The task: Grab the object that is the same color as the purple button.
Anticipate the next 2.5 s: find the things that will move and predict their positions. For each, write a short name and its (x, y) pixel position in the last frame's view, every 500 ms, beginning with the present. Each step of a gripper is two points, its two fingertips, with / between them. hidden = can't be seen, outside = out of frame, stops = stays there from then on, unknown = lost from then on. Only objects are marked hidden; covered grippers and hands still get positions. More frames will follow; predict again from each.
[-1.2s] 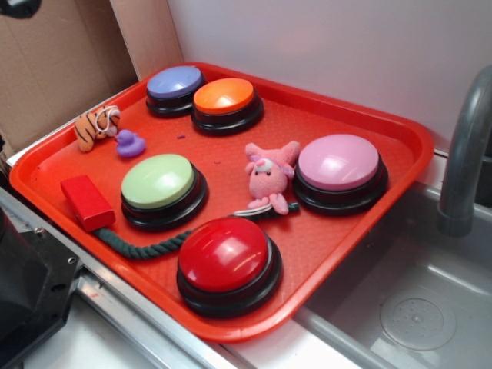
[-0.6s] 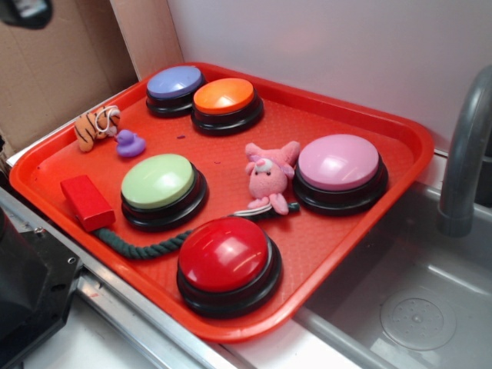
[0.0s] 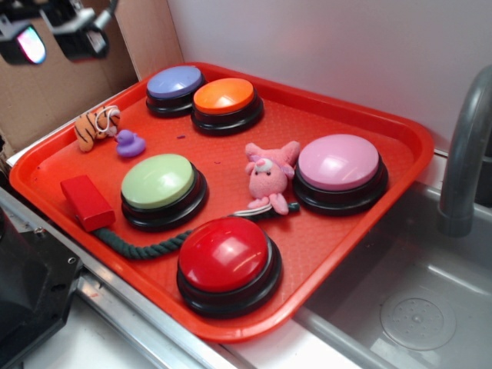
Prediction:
purple rubber duck: (130, 145) (130, 145) (130, 145) (127, 143) (119, 118) (114, 96)
robot's right gripper: (47, 67)/(98, 62) (75, 108)/(128, 103) (94, 134)/(145, 127) (105, 153)/(152, 146) (111, 151)/(144, 145) (105, 96)/(139, 90)

